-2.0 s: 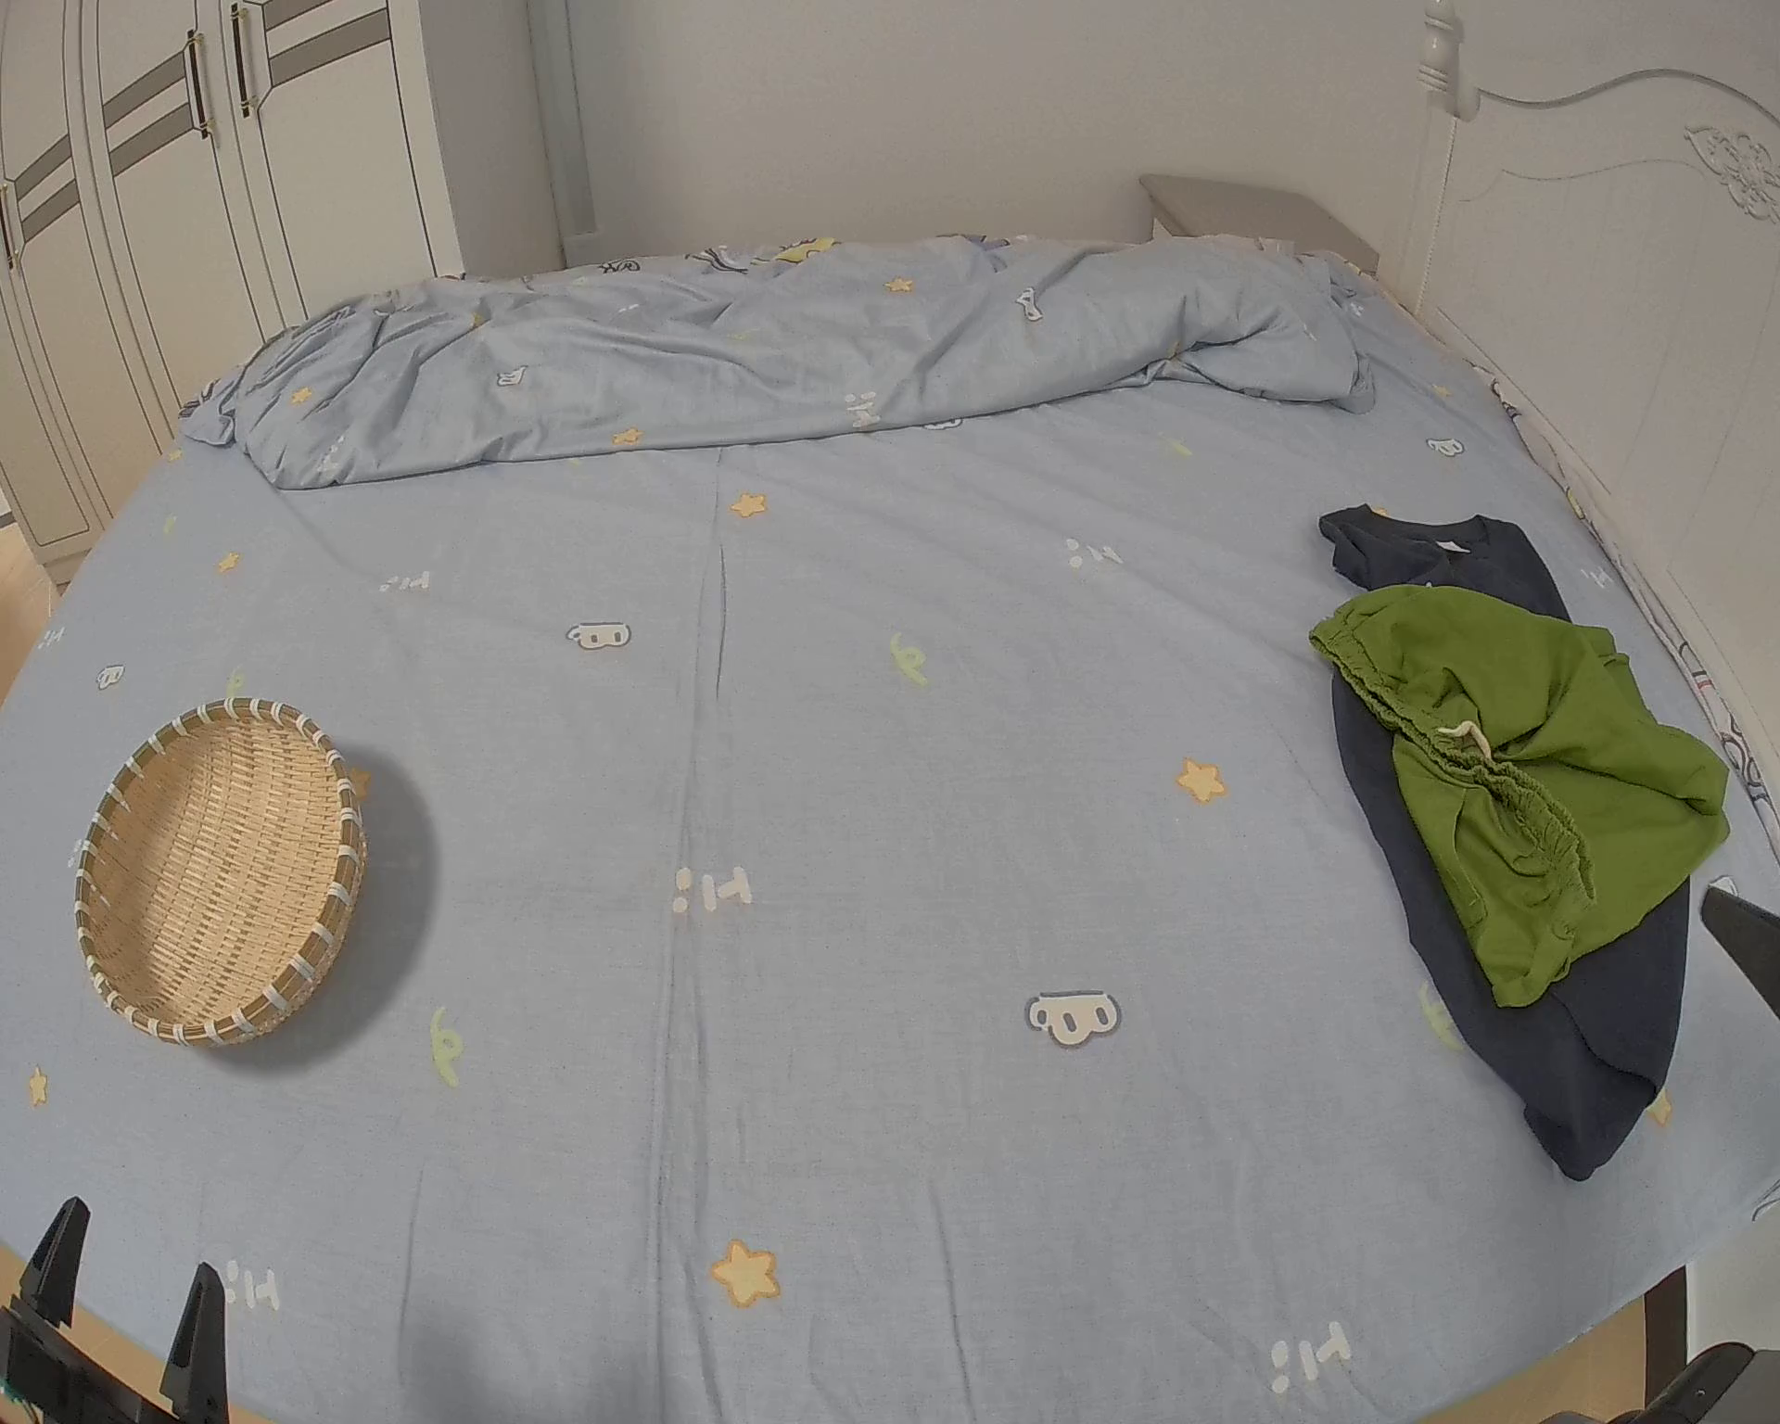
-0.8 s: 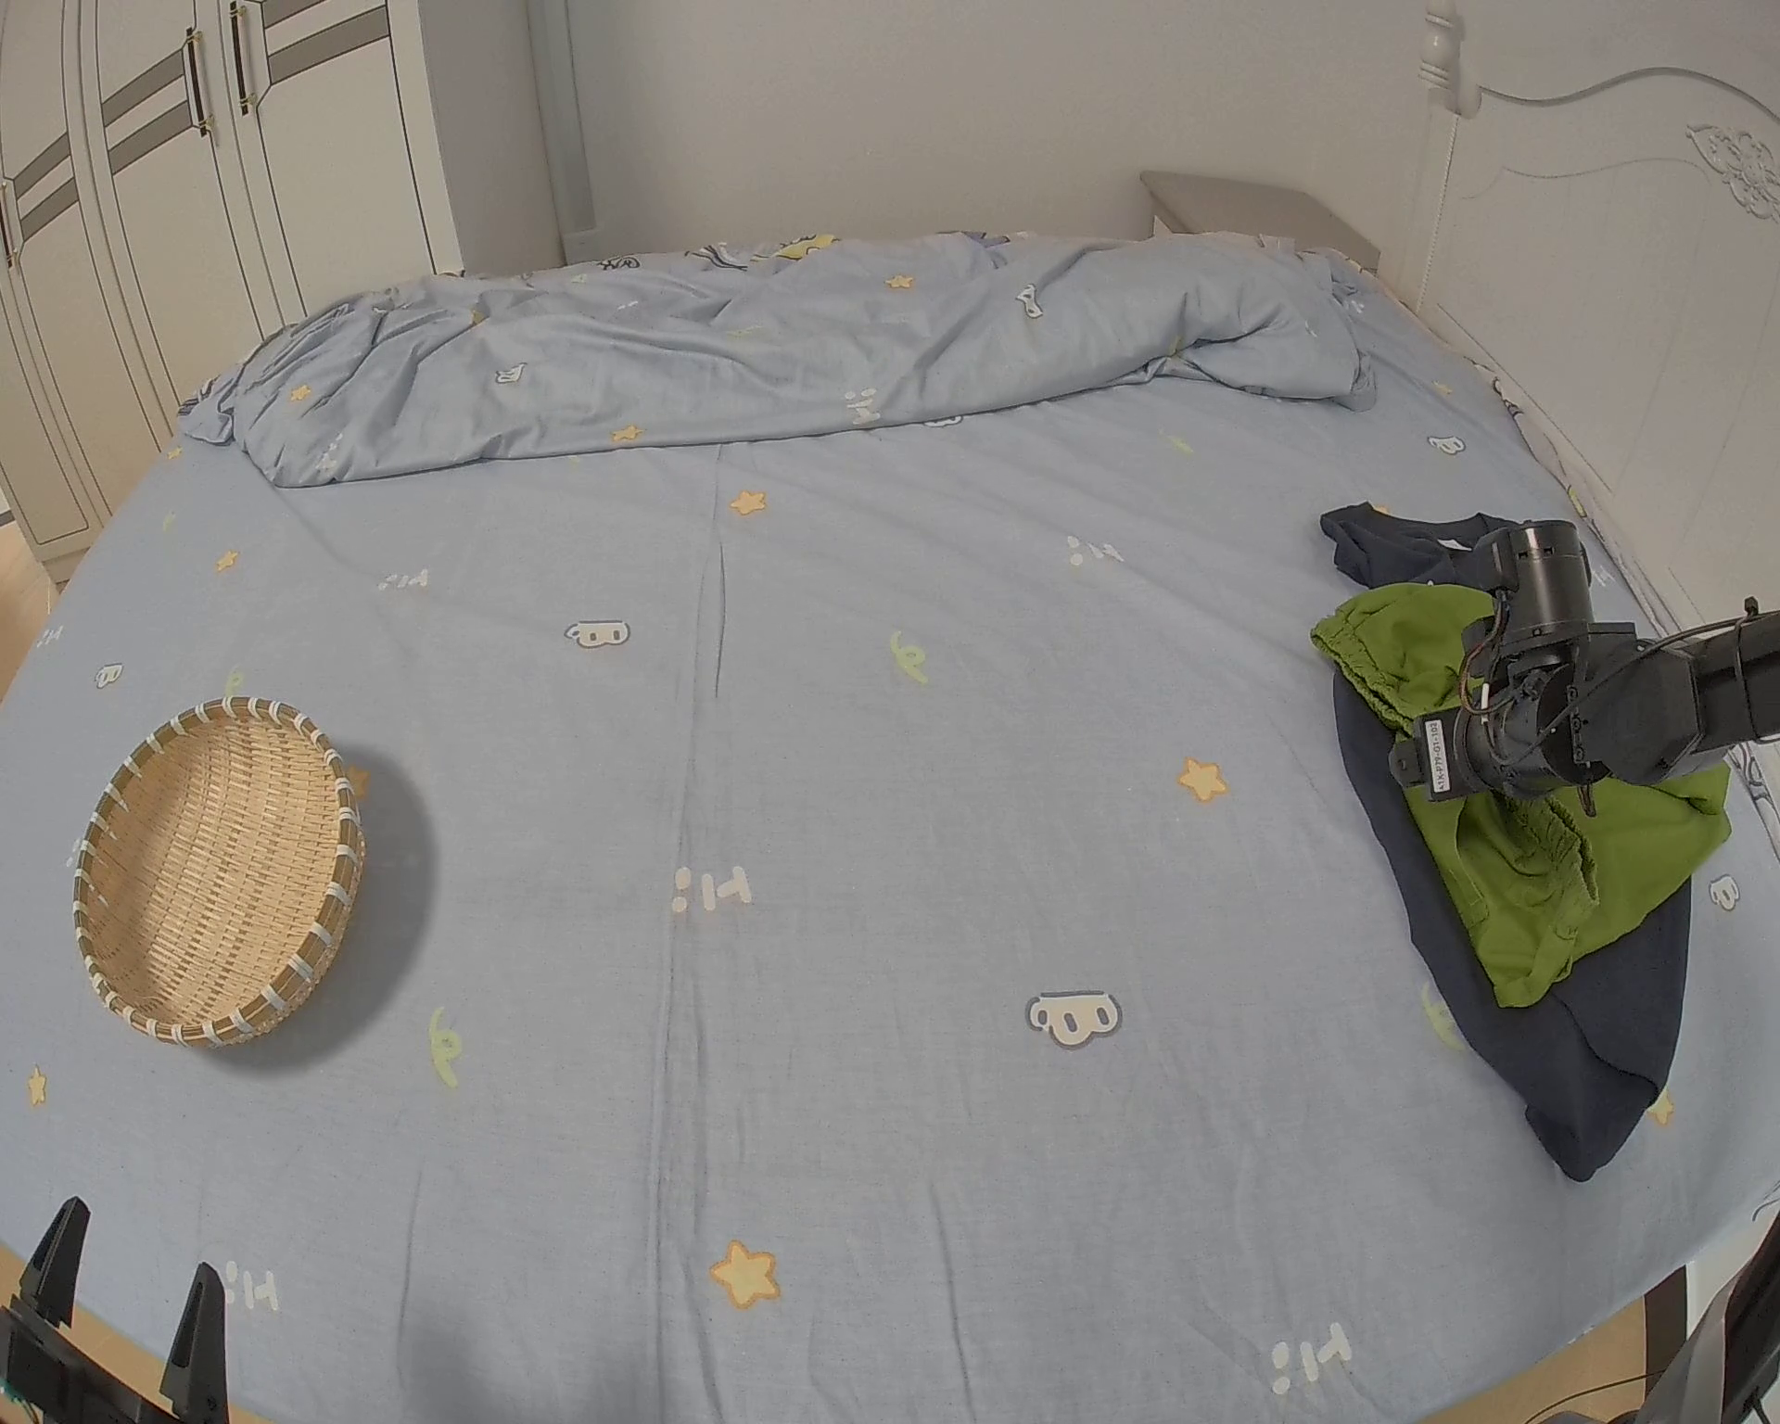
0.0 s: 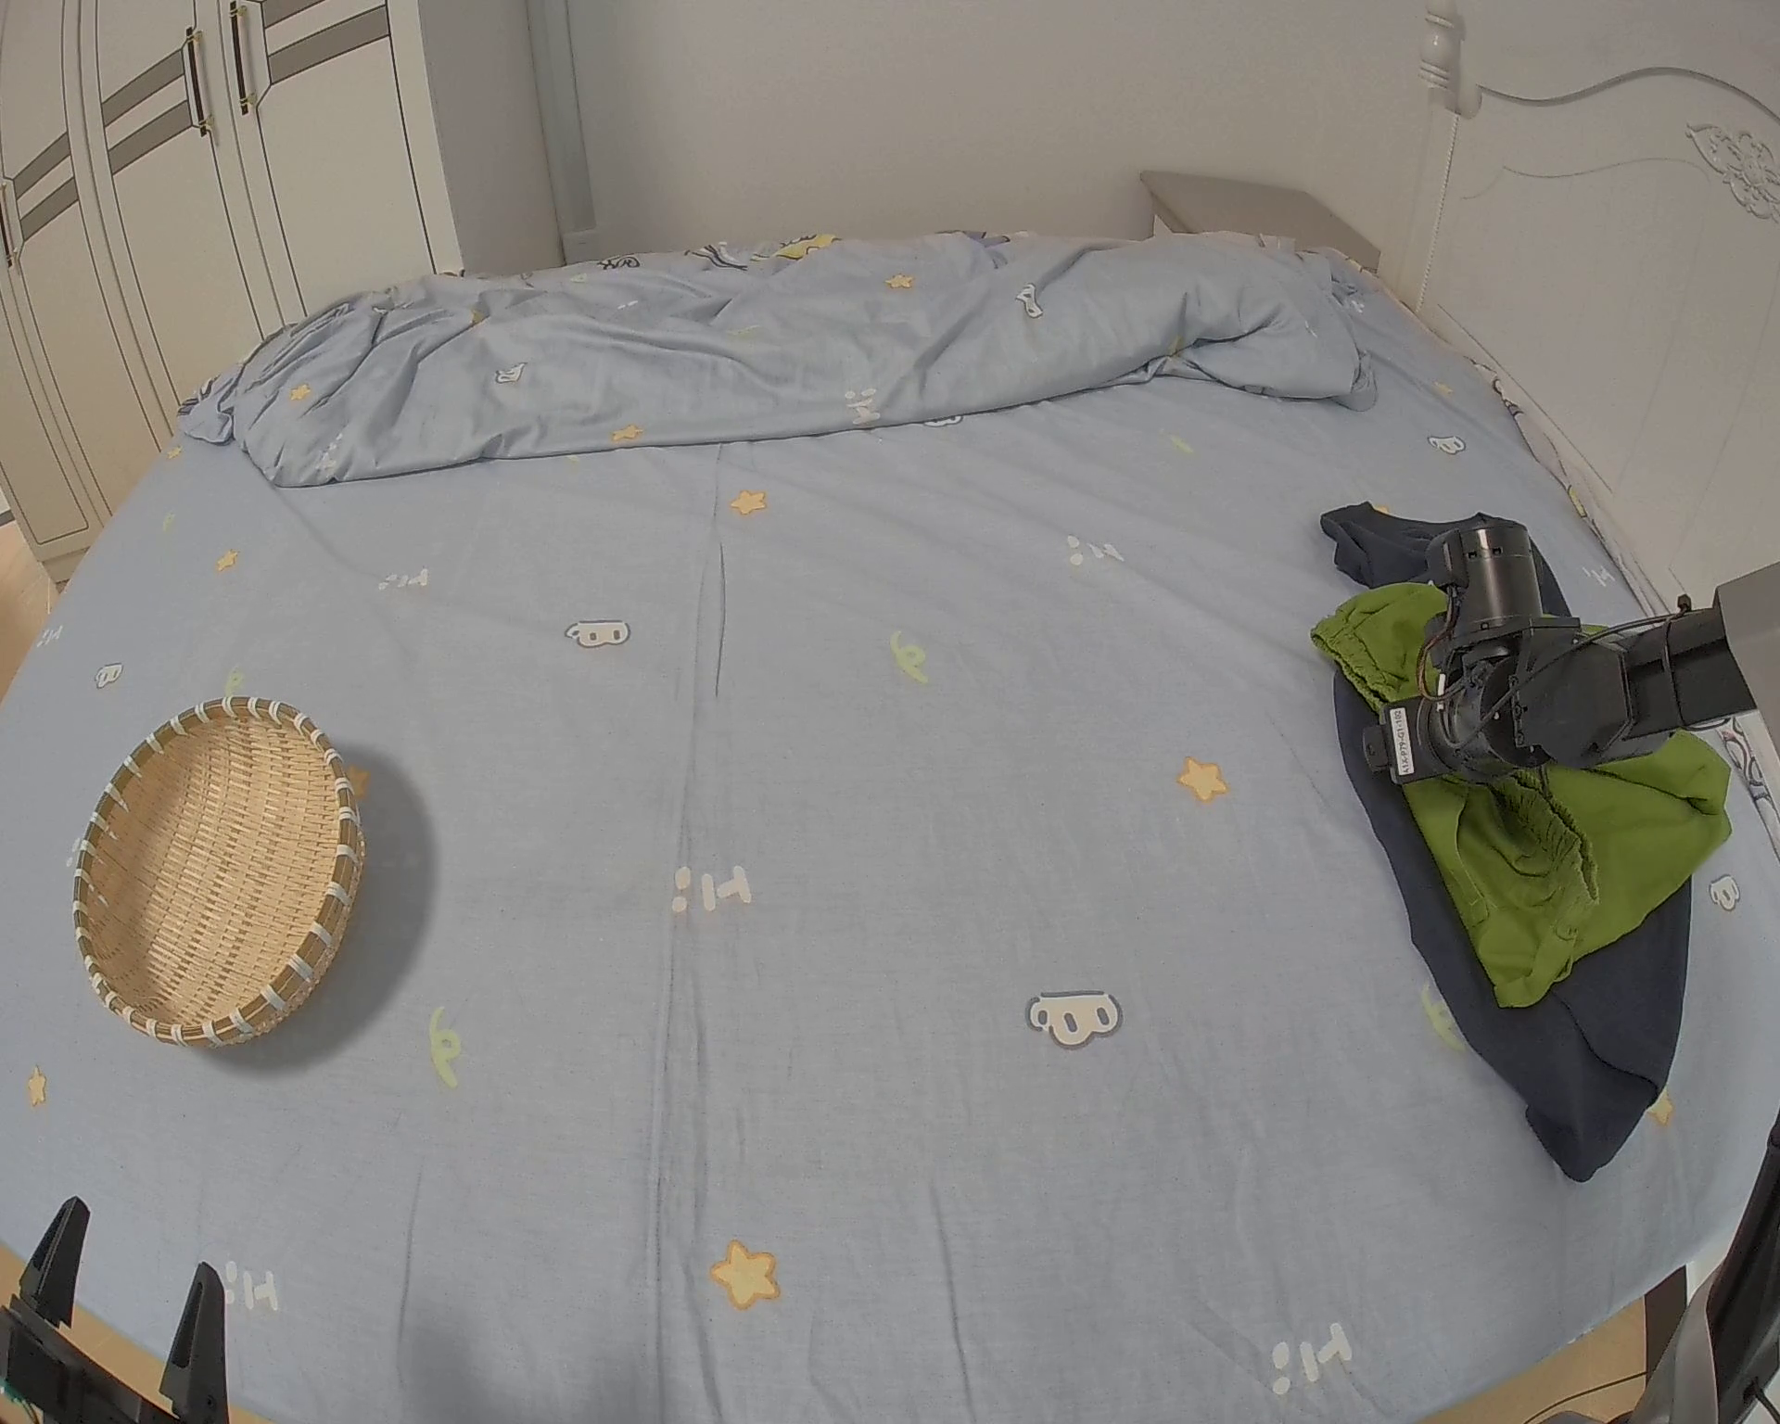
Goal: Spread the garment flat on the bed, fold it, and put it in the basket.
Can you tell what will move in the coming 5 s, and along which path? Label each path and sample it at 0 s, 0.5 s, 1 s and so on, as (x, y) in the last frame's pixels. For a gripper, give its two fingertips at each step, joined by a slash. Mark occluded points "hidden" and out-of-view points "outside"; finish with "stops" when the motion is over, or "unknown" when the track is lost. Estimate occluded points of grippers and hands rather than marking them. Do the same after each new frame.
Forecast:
green drawstring shorts: (1521, 776) (1521, 776) (1528, 773) (1534, 769) (1502, 780) (1311, 853) (1148, 921) (1105, 964) (1065, 1000) (1042, 1005) (1037, 1007)
robot's left gripper: (82, 1195)/(209, 1263) (82, 1195)/(209, 1263) (82, 1195)/(209, 1263) (82, 1195)/(209, 1263) (82, 1195)/(209, 1263) (82, 1195)/(209, 1263) (82, 1195)/(209, 1263) (82, 1195)/(209, 1263) (82, 1195)/(210, 1264) (81, 1193)/(212, 1266) outside/(91, 1189)
robot's right gripper: (1375, 746)/(1487, 719) (1391, 733)/(1499, 710) (1436, 721)/(1448, 718) (1461, 674)/(1473, 672) (1415, 625)/(1429, 629) (1183, 648)/(1199, 655) (810, 702)/(834, 708) (816, 792)/(834, 796) (774, 887)/(792, 889) (753, 892)/(918, 911) (841, 883)/(1002, 907)

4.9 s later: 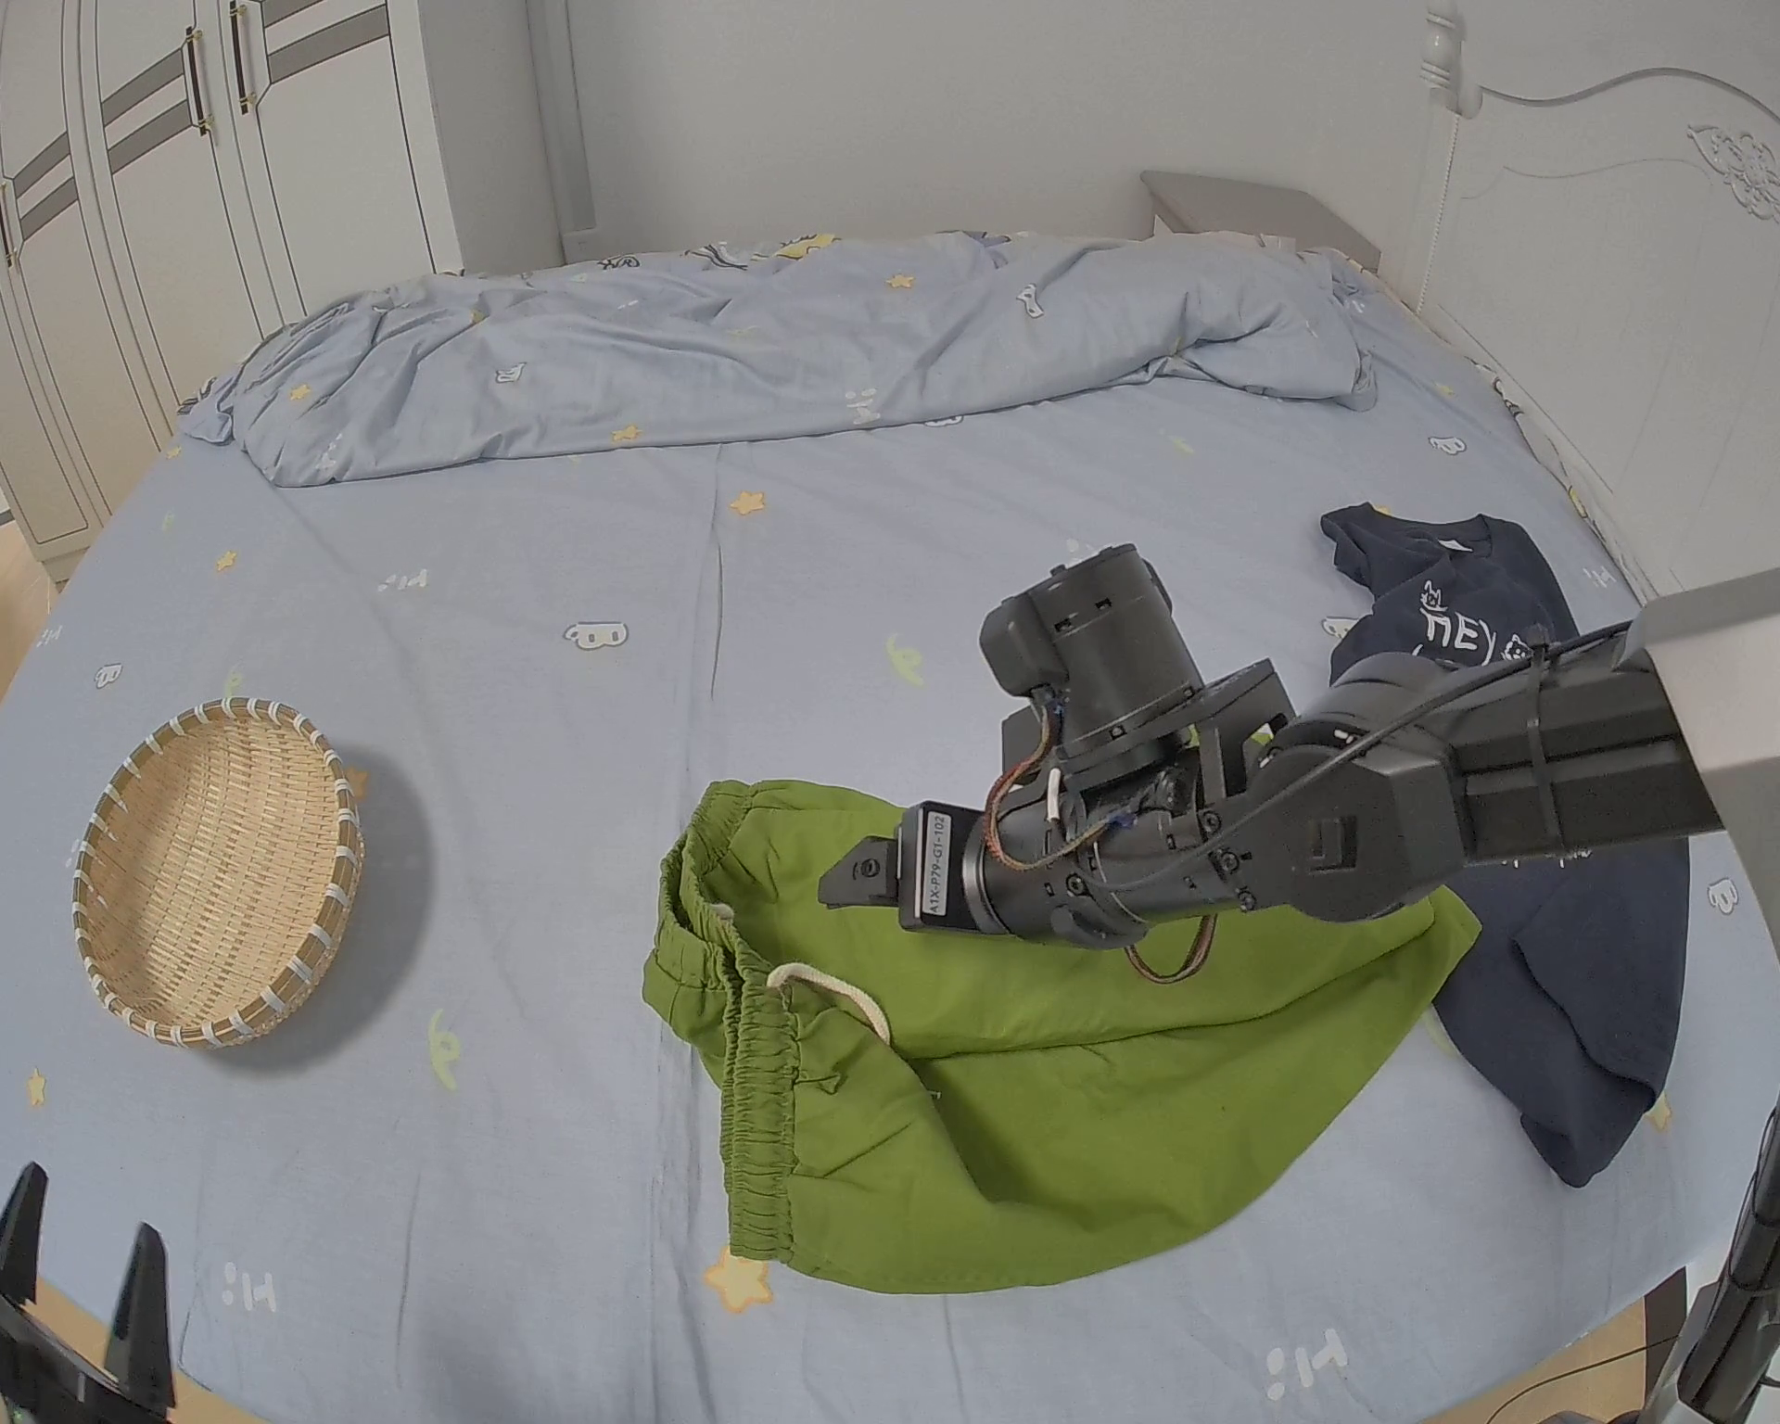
green drawstring shorts: (1037, 1007) (1037, 1007) (1037, 1007) (1037, 1007) (1037, 1007) (1037, 1007) (1037, 1007) (1037, 1008) (1027, 1014) (974, 1020) (929, 1026)
robot's left gripper: (44, 1163)/(157, 1228) outside (456, 1042)/(554, 1094) (665, 1206)/(760, 1288) (688, 1082)/(786, 1132) (751, 1111)/(848, 1163) (772, 1198)/(856, 1261) (784, 1203)/(865, 1263) (808, 1233)/(817, 1240) (654, 1228)/(664, 1227) (509, 1193)/(517, 1190)
robot's right gripper: (832, 888)/(993, 910) (938, 846)/(1096, 878) (1162, 830)/(1300, 869) (1303, 889)/(1424, 917) (1330, 878)/(1446, 906) (1336, 875)/(1451, 904) (1338, 881)/(1453, 910) (1339, 884)/(1454, 912) (1339, 883)/(1454, 912) (1336, 913)/(1449, 941) (1374, 997)/(1456, 1045)

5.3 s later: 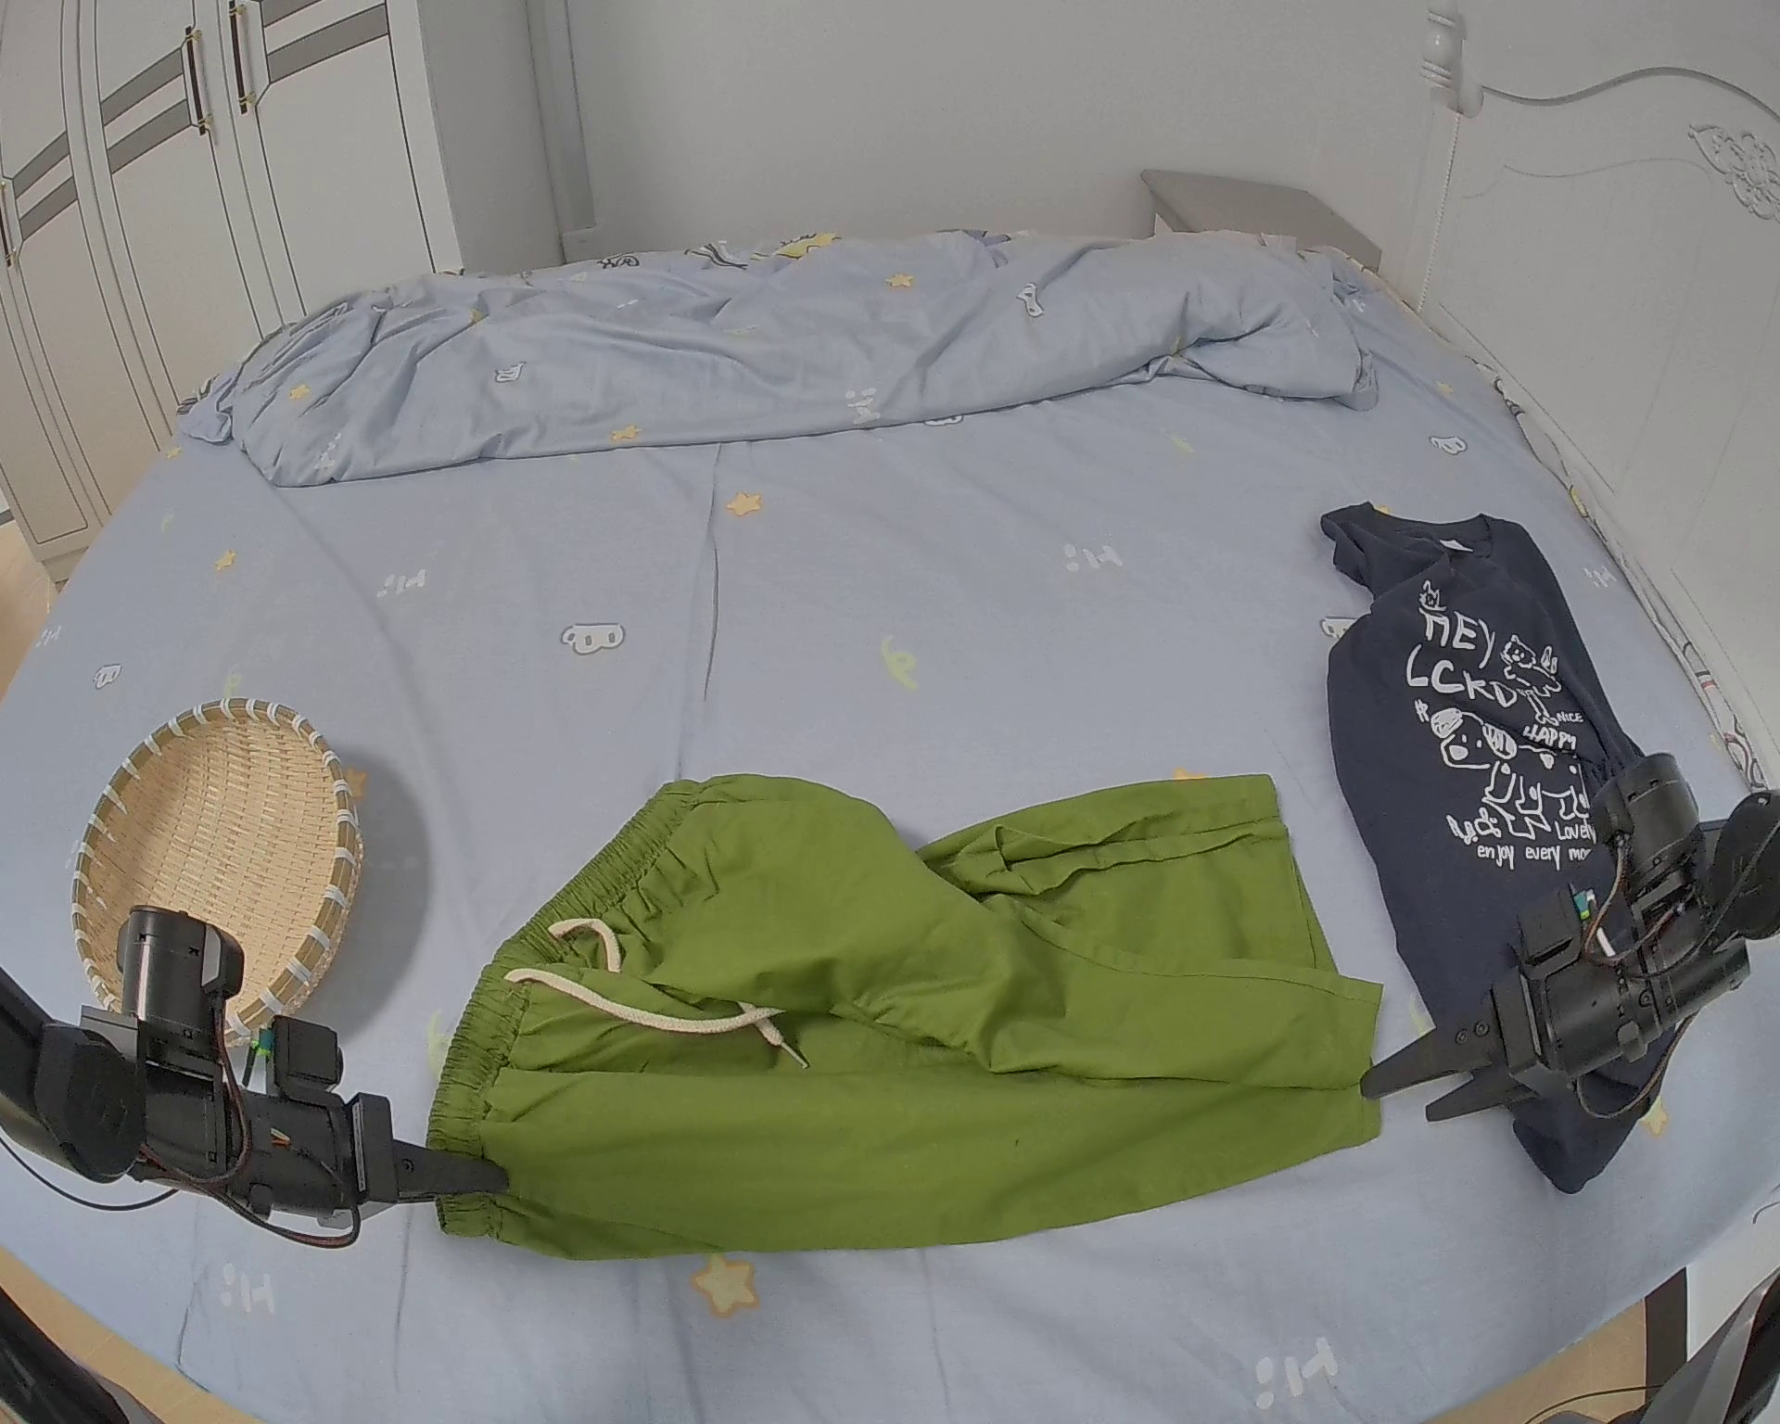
green drawstring shorts: (909, 1029) (909, 1029) (909, 1029) (909, 1029) (909, 1029) (909, 1028) (903, 1047) (893, 1128) (899, 1181) stops
robot's left gripper: (493, 1175)/(501, 1172) (494, 1171)/(502, 1168) (497, 1170)/(505, 1167) (496, 1170)/(504, 1167) (496, 1169)/(504, 1166) (495, 1168)/(503, 1166) (483, 1173)/(491, 1170) (440, 1253)/(448, 1250) (465, 1336)/(474, 1335) (467, 1328)/(475, 1327) (460, 1345)/(509, 1339)
robot's right gripper: (1367, 1087)/(1431, 1110) (1316, 1096)/(1374, 1101) (1284, 1133)/(1341, 1120) (1286, 1146)/(1340, 1134) (1289, 1149)/(1343, 1137) (1338, 1100)/(1343, 1100) (1351, 1109)/(1356, 1108) (1404, 1231)/(1411, 1229) (1409, 1311)/(1416, 1308) (1403, 1315)/(1411, 1312) (1372, 1342)/(1422, 1322)

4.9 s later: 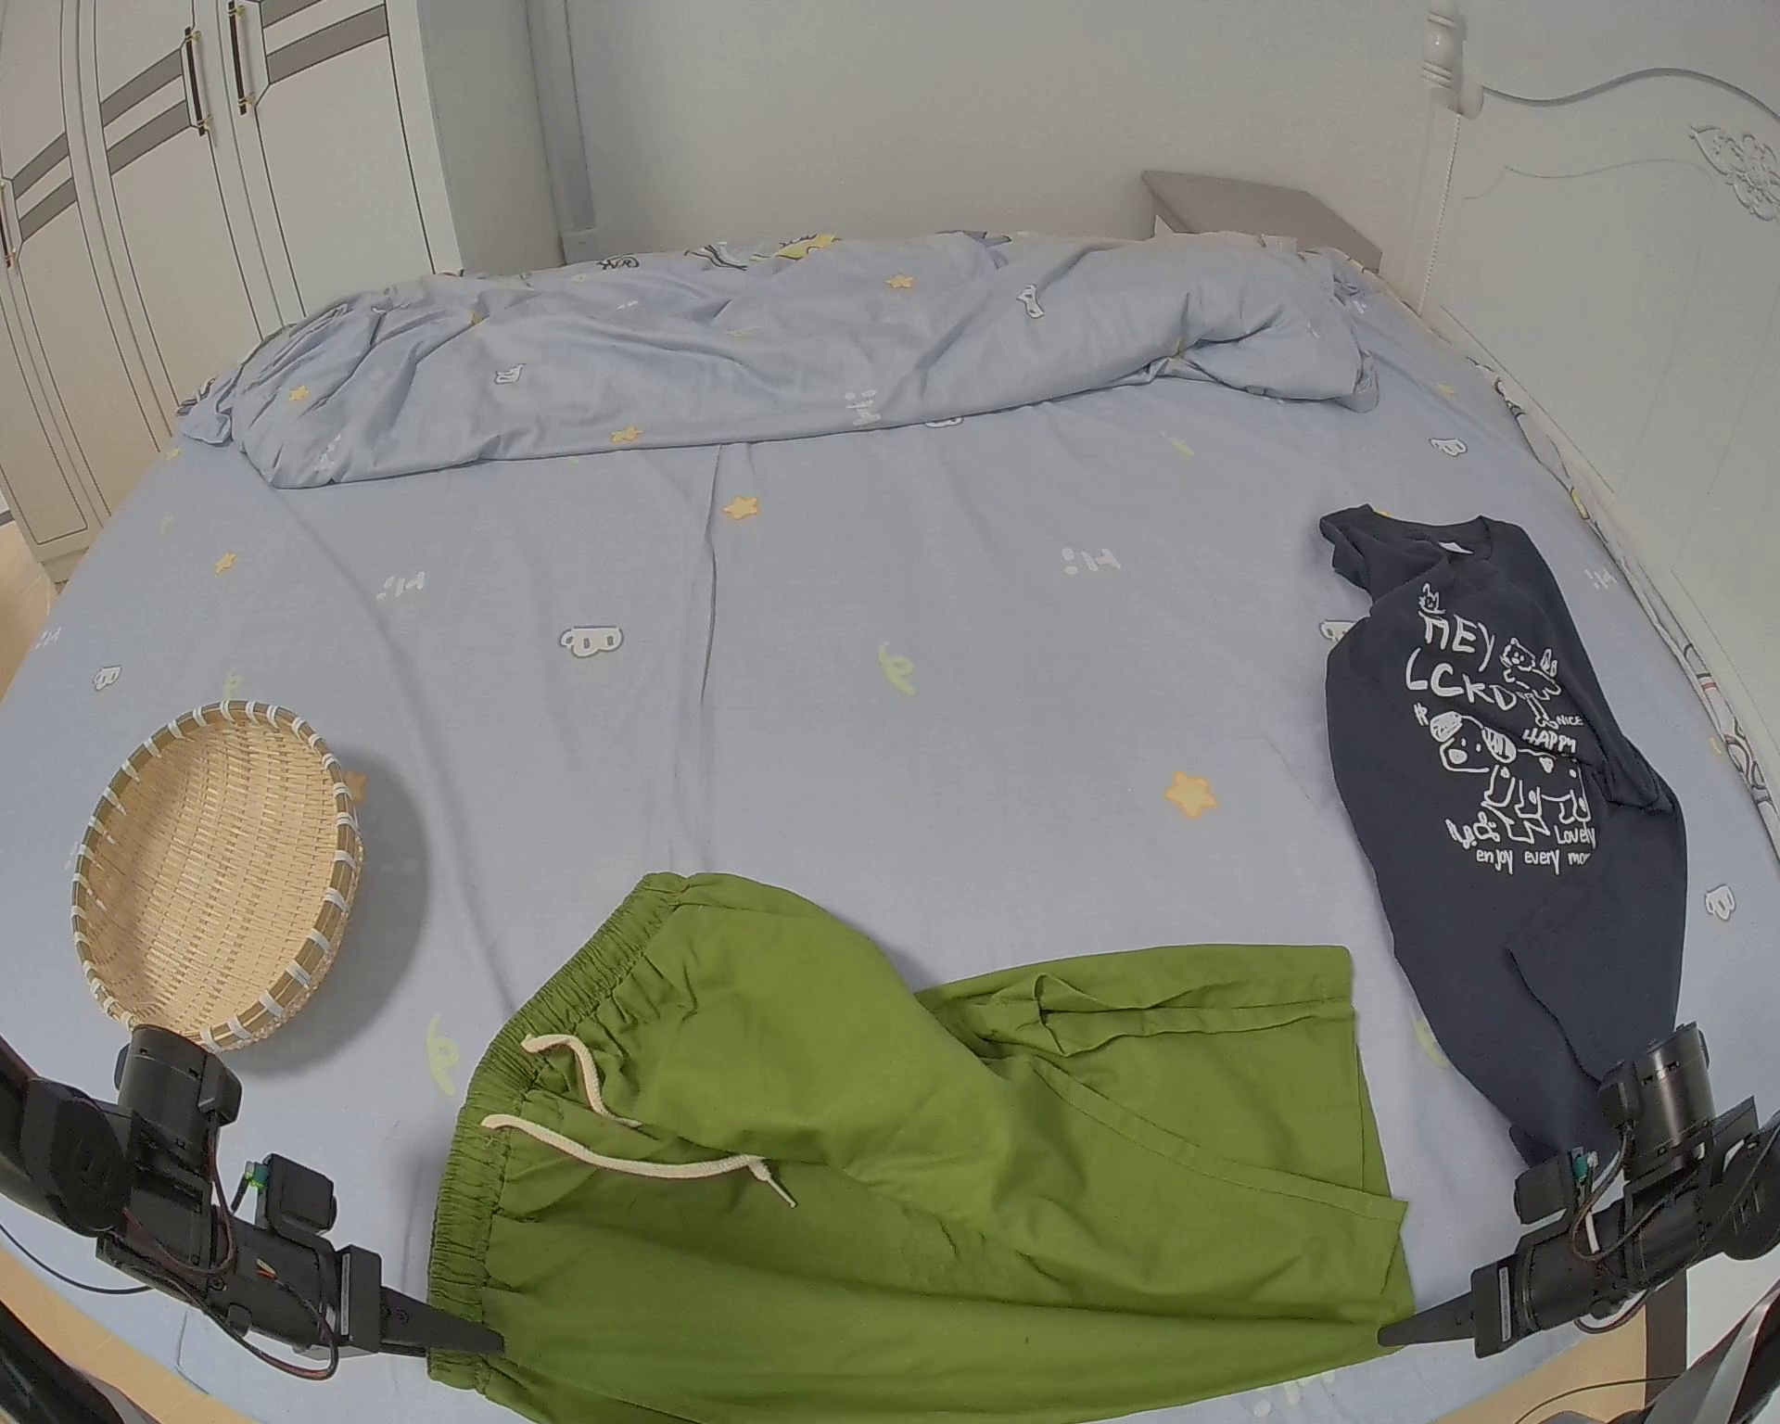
robot's left gripper: (468, 1343)/(496, 1339) (434, 1333)/(510, 1319) (379, 1202)/(451, 1187) (409, 877)/(488, 850) (573, 839)/(659, 818) (606, 913)/(694, 902) (637, 913)/(676, 909) (640, 900)/(647, 899) (613, 868)/(621, 866) stops
robot's right gripper: (1386, 1336)/(1413, 1325) (1371, 1324)/(1451, 1293) (1400, 1265)/(1465, 1244) (1402, 1262)/(1465, 1239) (1401, 1266)/(1465, 1241) (1400, 1267)/(1464, 1241) (1400, 1267)/(1464, 1241) (1402, 1249)/(1465, 1228) (1370, 1194)/(1434, 1185) (1351, 1276)/(1418, 1259) (1317, 1236)/(1386, 1226)

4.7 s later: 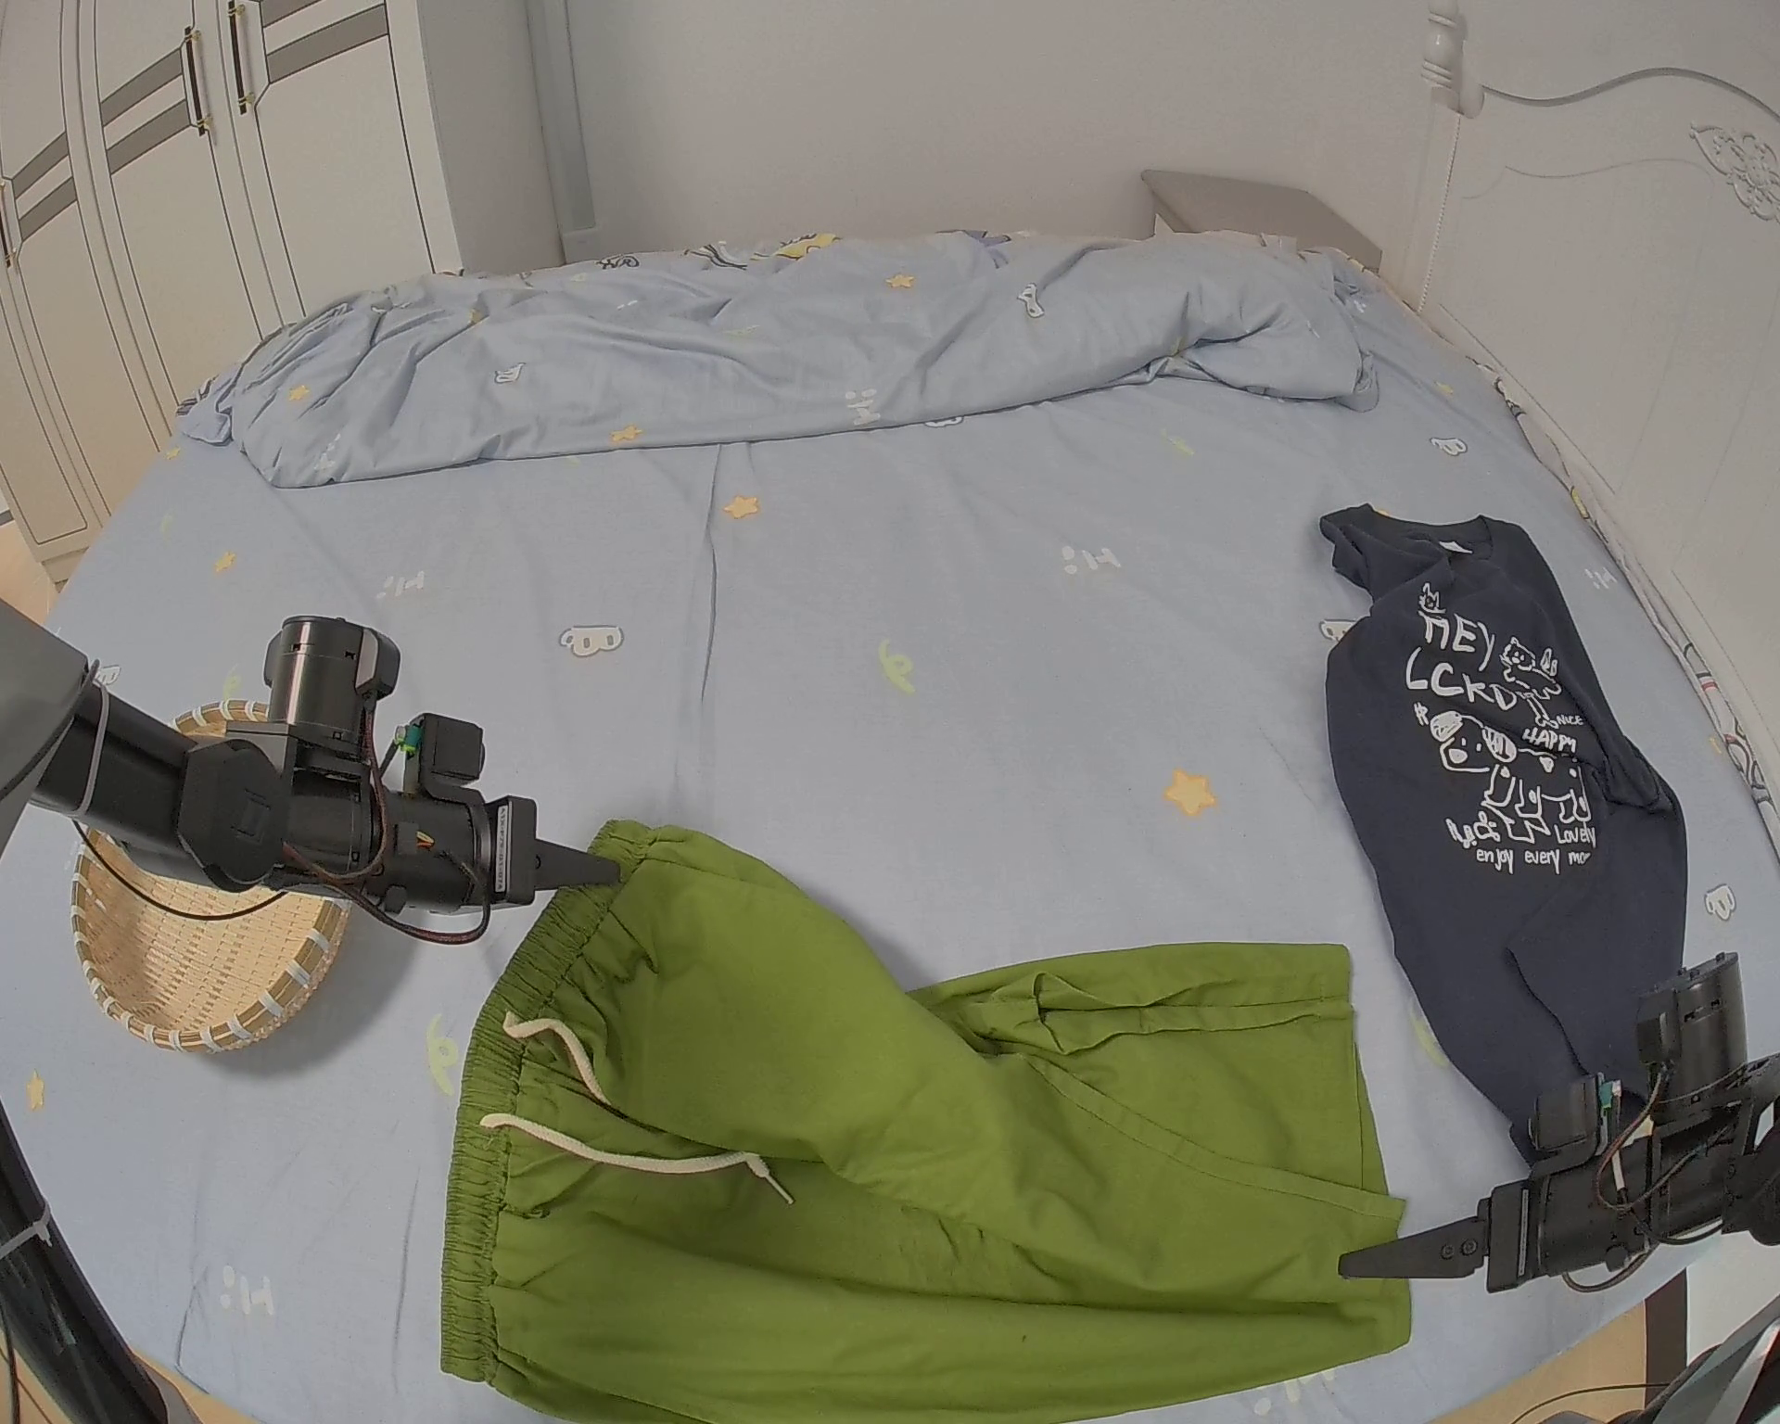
green drawstring shorts: (898, 1174) (898, 1174) (898, 1174) (896, 1171) (893, 1143) (917, 1075) (926, 1042) (926, 1025) (926, 1013) (927, 1021) (929, 1035)
robot's left gripper: (604, 867)/(612, 865) (604, 864)/(611, 863) (603, 863)/(611, 861) (596, 856)/(603, 855) (555, 816)/(562, 815) (515, 783)/(523, 782) (501, 765)/(508, 764) (504, 760)/(511, 759) (489, 760)/(497, 759) (495, 767)/(502, 765) (469, 765)/(561, 757)
robot's right gripper: (1345, 1267)/(1412, 1252) (1311, 1244)/(1382, 1235) (1311, 1242)/(1377, 1234) (1346, 1240)/(1351, 1239) (1343, 1059)/(1349, 1059) (1353, 792)/(1360, 793) (1308, 705)/(1316, 705) (1279, 617)/(1286, 617) (1242, 605)/(1250, 604) (1231, 629)/(1239, 628) (1165, 647)/(1278, 637)

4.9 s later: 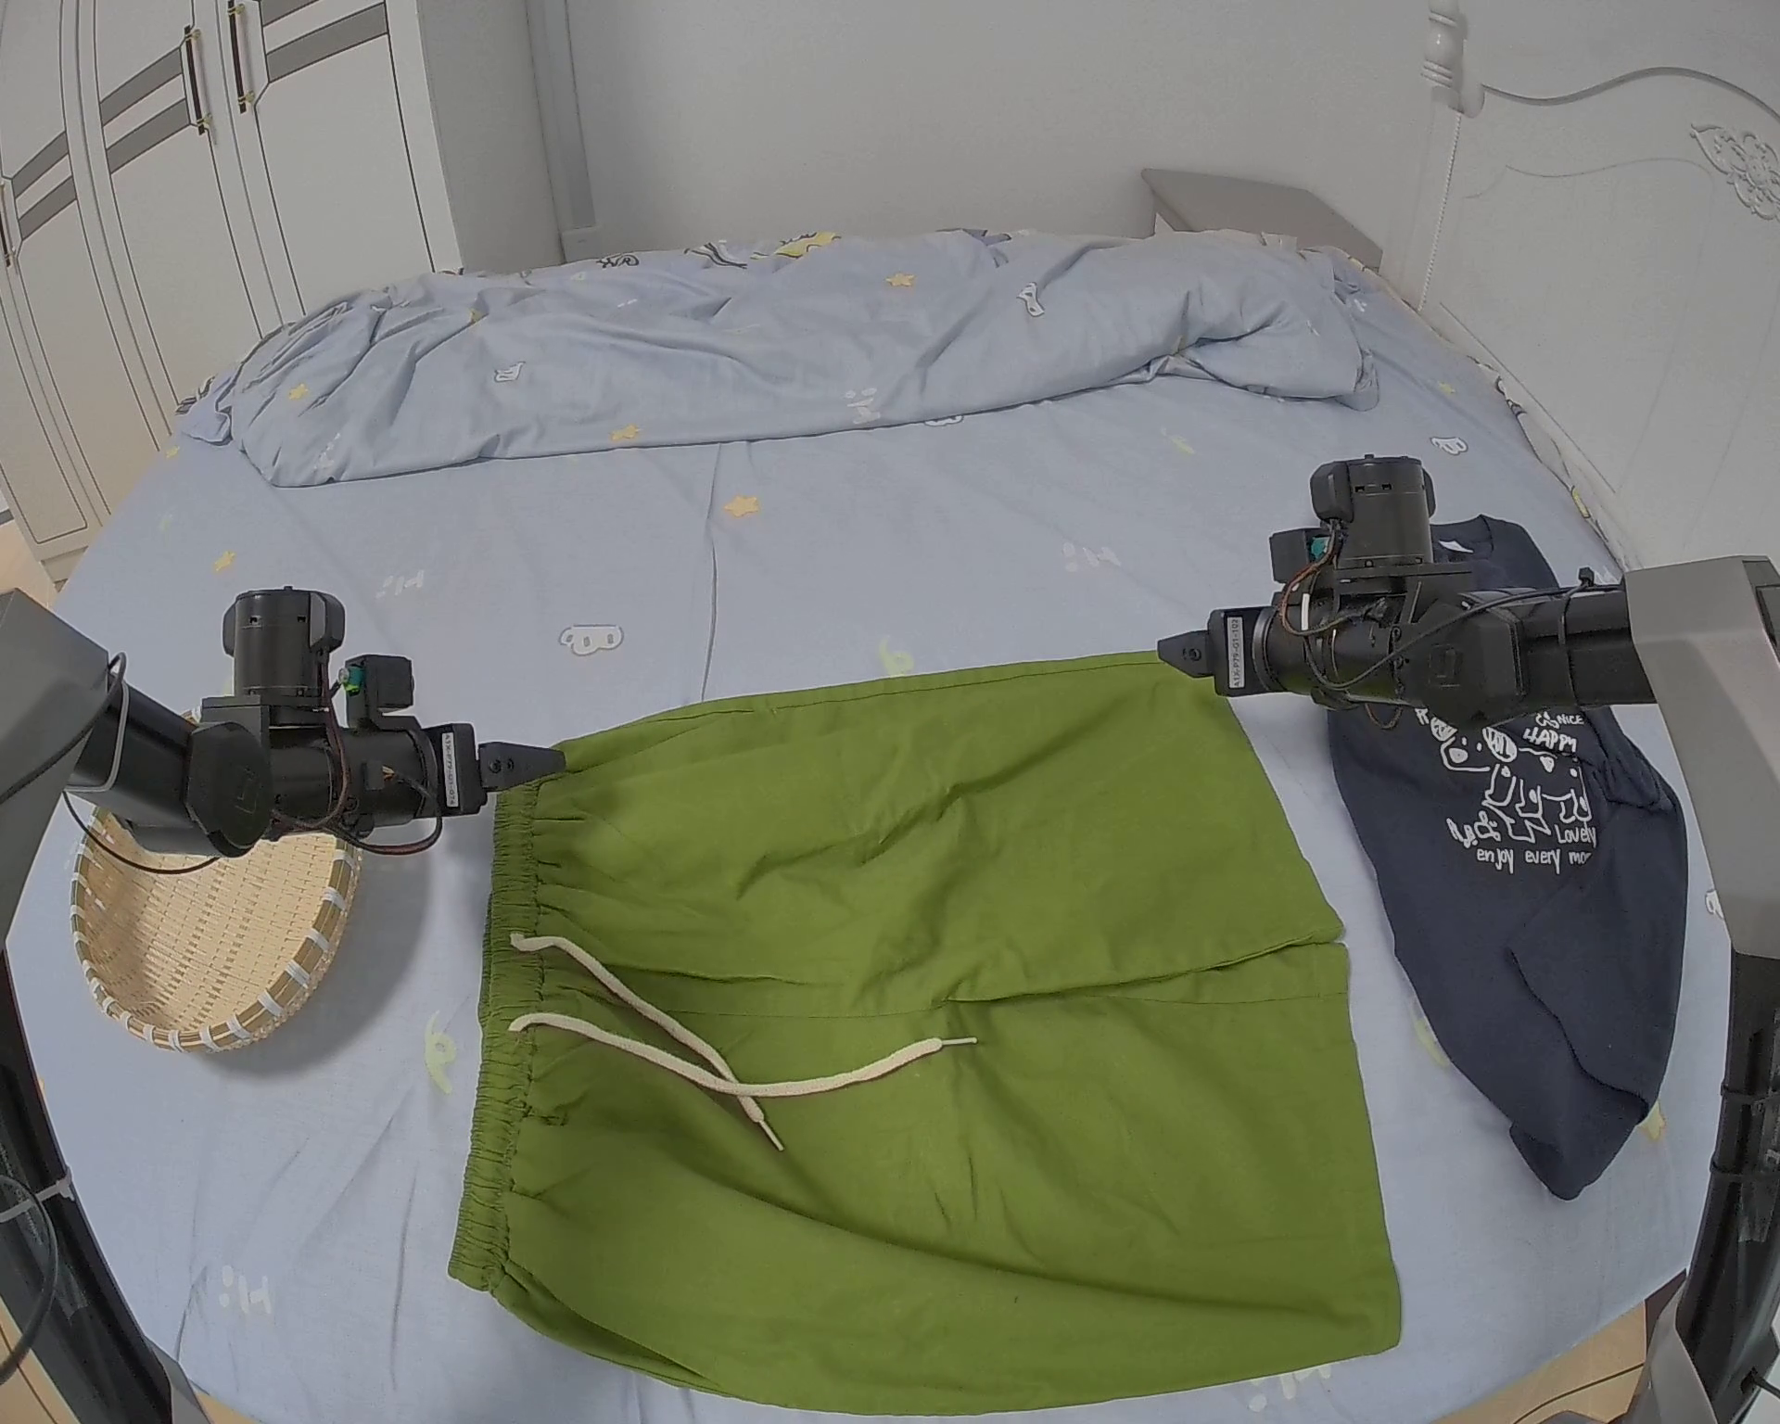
robot's left gripper: (468, 765)/(557, 757) (455, 752)/(549, 724) (454, 1033)/(537, 1003) (439, 1215)/(511, 1187) (453, 1233)/(529, 1206) (488, 1243)/(560, 1216) (483, 1231)/(530, 1208) (482, 1222)/(488, 1219) (443, 1205)/(449, 1203) stops
robot's right gripper: (1167, 648)/(1276, 638) (1206, 651)/(1319, 653) (1298, 870)/(1408, 886) (1386, 950)/(1483, 969) (1406, 948)/(1500, 965) (1407, 950)/(1501, 968) (1408, 950)/(1502, 968) (1409, 968)/(1504, 985) (1379, 1214)/(1468, 1206) (1341, 1333)/(1427, 1312) (1302, 1353)/(1385, 1333)

